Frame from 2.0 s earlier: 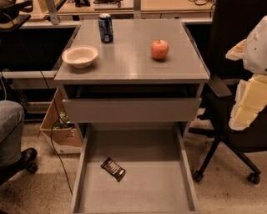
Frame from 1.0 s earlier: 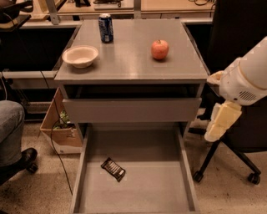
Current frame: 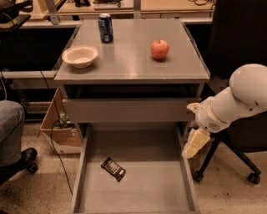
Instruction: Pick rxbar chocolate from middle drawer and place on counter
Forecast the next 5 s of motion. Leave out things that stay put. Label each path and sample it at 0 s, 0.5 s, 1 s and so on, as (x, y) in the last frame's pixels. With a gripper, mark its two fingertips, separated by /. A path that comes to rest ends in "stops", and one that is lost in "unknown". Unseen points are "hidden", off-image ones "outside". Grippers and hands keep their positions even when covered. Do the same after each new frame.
robot gripper: (186, 156)/(187, 107) (179, 163)/(183, 117) (168, 168)/(174, 126) (155, 173)/(163, 134) (142, 178)/(149, 140) (129, 181)/(138, 144) (122, 181)/(133, 145) (116, 181)/(130, 148) (110, 182)/(127, 151) (106, 180)/(124, 154) (106, 174)/(121, 156)

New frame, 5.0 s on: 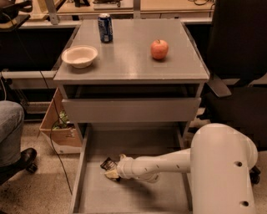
black rxbar chocolate bar: (113, 169) (114, 168) (116, 168) (121, 164) (129, 159) (136, 162) (142, 165) (150, 158) (152, 150) (157, 136) (164, 115)
robot gripper: (106, 174)/(121, 156) (108, 171)/(118, 158) (109, 169)/(118, 159) (114, 165)/(122, 155) (122, 160)/(129, 151) (129, 163)/(135, 154) (136, 166)/(141, 156) (143, 159)/(147, 149) (145, 152)/(150, 141) (150, 137)/(154, 126) (156, 117)/(160, 106)

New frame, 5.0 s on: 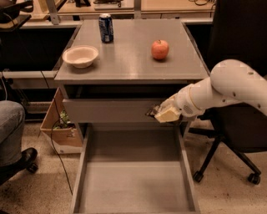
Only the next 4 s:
black rxbar chocolate bar: (164, 115) (169, 95) (170, 76) (171, 64) (175, 64) (176, 65) (172, 68) stops
robot gripper: (156, 117)/(160, 106) (160, 98)/(165, 86) (161, 79)/(166, 67) (163, 67)/(168, 55) (168, 67)/(171, 56) (169, 68)/(172, 57) (166, 71)/(169, 59) (165, 74)/(169, 56) (166, 83)/(172, 46)

